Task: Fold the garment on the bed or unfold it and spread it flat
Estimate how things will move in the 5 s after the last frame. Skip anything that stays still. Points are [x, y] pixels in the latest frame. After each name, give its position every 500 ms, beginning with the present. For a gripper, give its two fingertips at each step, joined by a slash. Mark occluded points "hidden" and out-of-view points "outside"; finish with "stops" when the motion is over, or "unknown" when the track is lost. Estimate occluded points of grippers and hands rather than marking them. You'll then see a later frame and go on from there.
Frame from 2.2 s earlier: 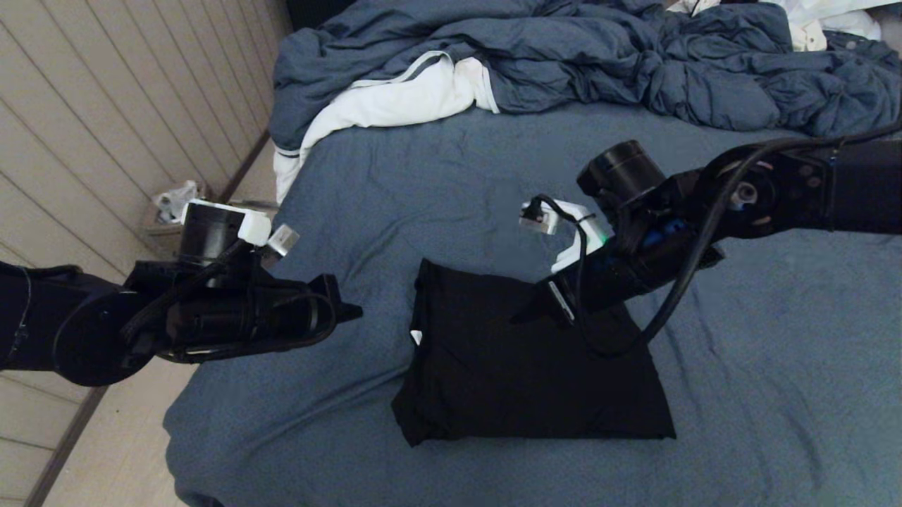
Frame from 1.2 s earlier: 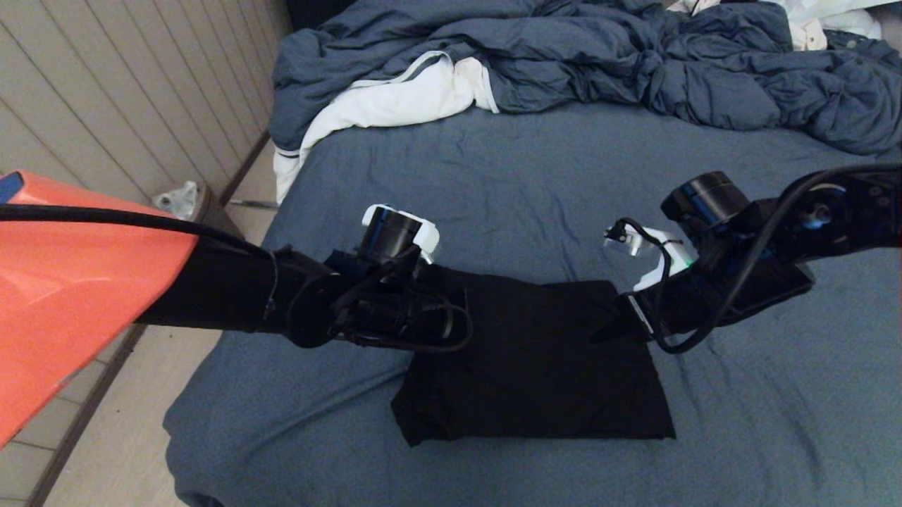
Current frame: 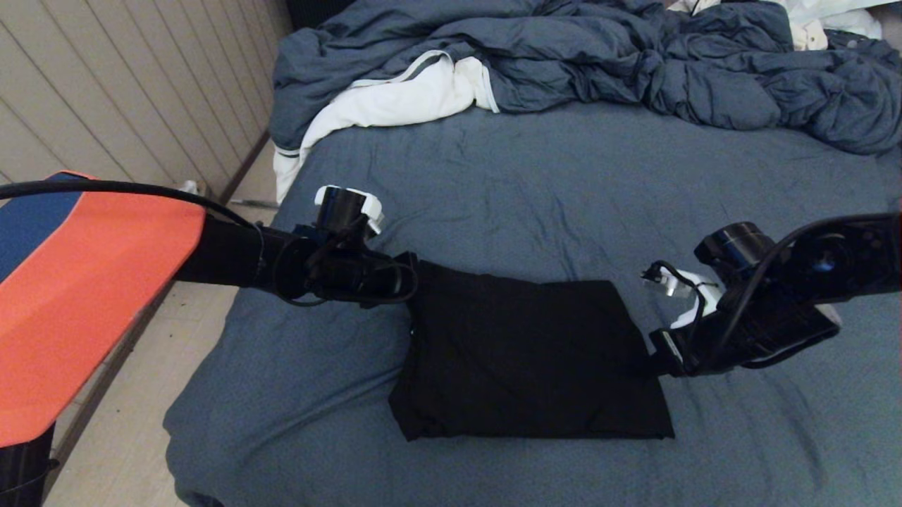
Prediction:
robot's left gripper: [426, 288]/[427, 287] [418, 268]/[419, 268] [374, 264]/[375, 263] [233, 303]/[234, 303] [93, 393]/[95, 392] [34, 476]/[36, 476] outside outside outside outside outside
robot's right gripper: [637, 381]/[638, 381] [659, 363]/[660, 363] [703, 333]/[705, 333] [775, 362]/[777, 362] [813, 443]/[814, 441] [800, 461]/[802, 460] outside outside outside outside outside

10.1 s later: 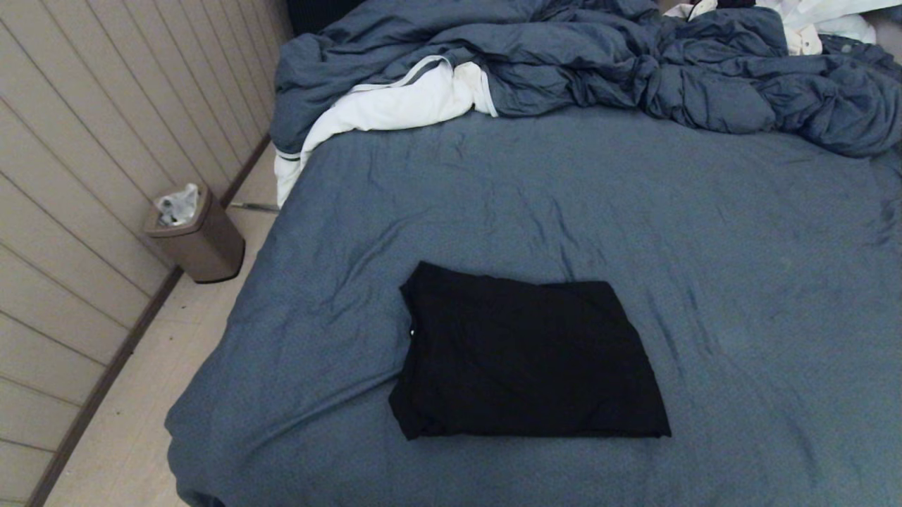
robot's right gripper: outside outside outside outside outside outside [635, 184]/[638, 184] [478, 274]/[493, 266] [417, 354]/[460, 316] [395, 372]/[446, 327] [398, 368]/[437, 334]

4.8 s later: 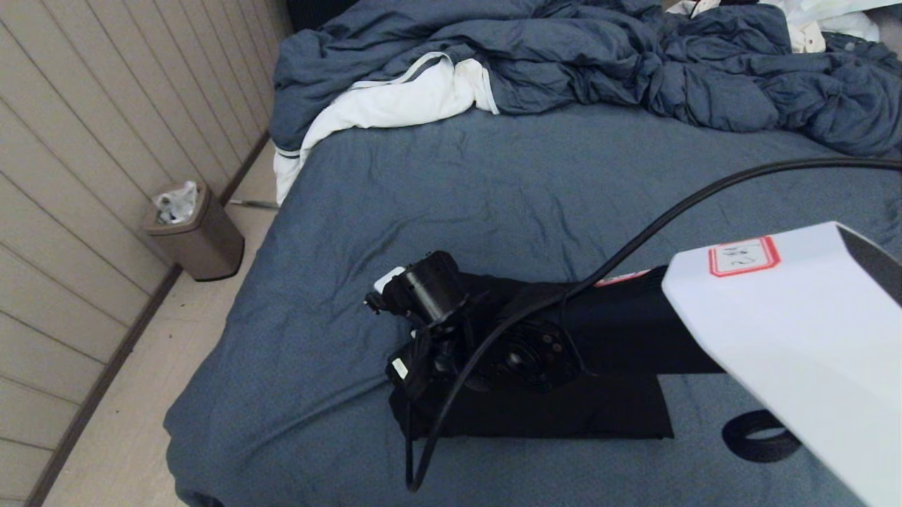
black T-shirt: [526, 356] [526, 356] [529, 355] [538, 345] [561, 336] [592, 344] [623, 352] [649, 358] [646, 361] [636, 362] [636, 362]
robot's right gripper: [391, 372]/[443, 328] [408, 361]/[429, 343] [426, 337]/[428, 336] [506, 251]/[508, 250] [648, 226]/[650, 225] [773, 261]/[775, 261] [844, 311]/[846, 311] outside [880, 339]/[901, 342] [865, 326]/outside [872, 300]/outside

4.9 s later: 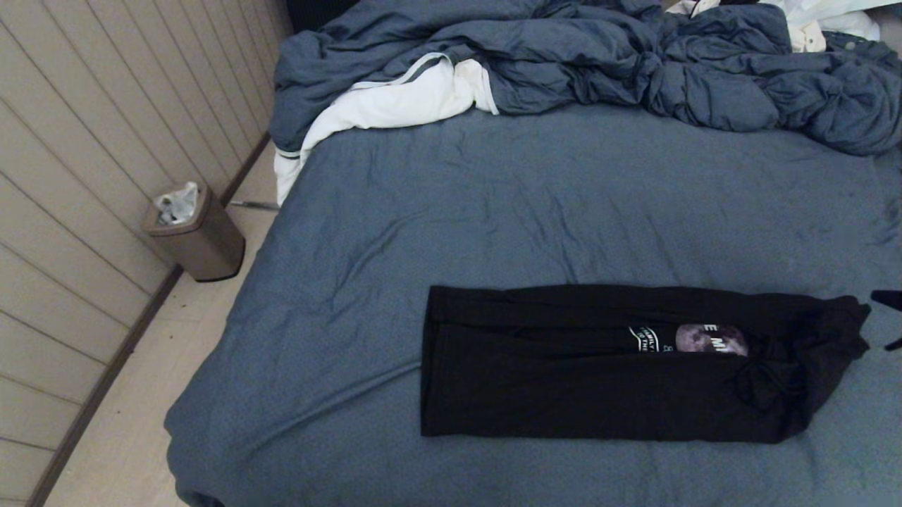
robot's left gripper: outside outside [213, 339]/[215, 338] [415, 314]/[416, 314] [448, 338]/[449, 338] [451, 342]/[453, 342] [449, 341]/[450, 341] [441, 318]/[443, 318] [431, 316]/[432, 316] [421, 343]/[451, 333] [416, 346]/[459, 333]
robot's right gripper: [872, 301]/outside [846, 296]/[849, 297] [821, 299]/[824, 300] [810, 306]/[813, 307] [802, 323]/[805, 323] [837, 361]/[839, 361] [899, 415]/[901, 416] outside [881, 274]/[883, 275] [751, 194]/[752, 195] [720, 194]/[721, 195]

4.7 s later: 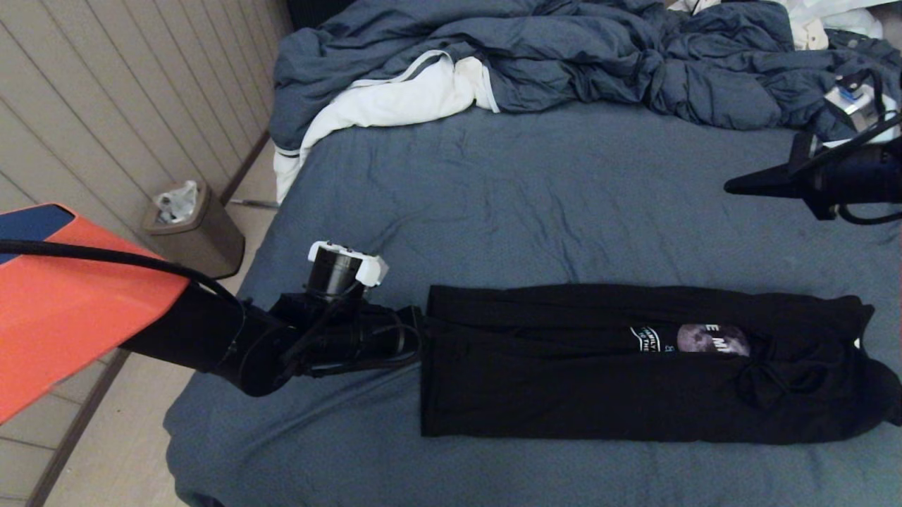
black T-shirt: [653, 363] [653, 363] [653, 363] [653, 363] [653, 363] [640, 363] [613, 362] [584, 362] [553, 362] [541, 362] [541, 362]
robot's left gripper: [417, 342]/[455, 331] [417, 350]/[463, 337] [441, 349]/[495, 337] [452, 347]/[487, 340] [468, 347]/[469, 346] [437, 352]/[438, 352] [378, 323]/[379, 323] [332, 333]/[333, 332] [293, 332]/[297, 330] [279, 329]/[309, 313] [242, 295]/[282, 270]
robot's right gripper: [728, 192]/[729, 193] [713, 196]/[714, 198] [711, 197]/[713, 198] [712, 197]/[714, 198] [713, 195]/[715, 196] [711, 197]/[712, 198] stops

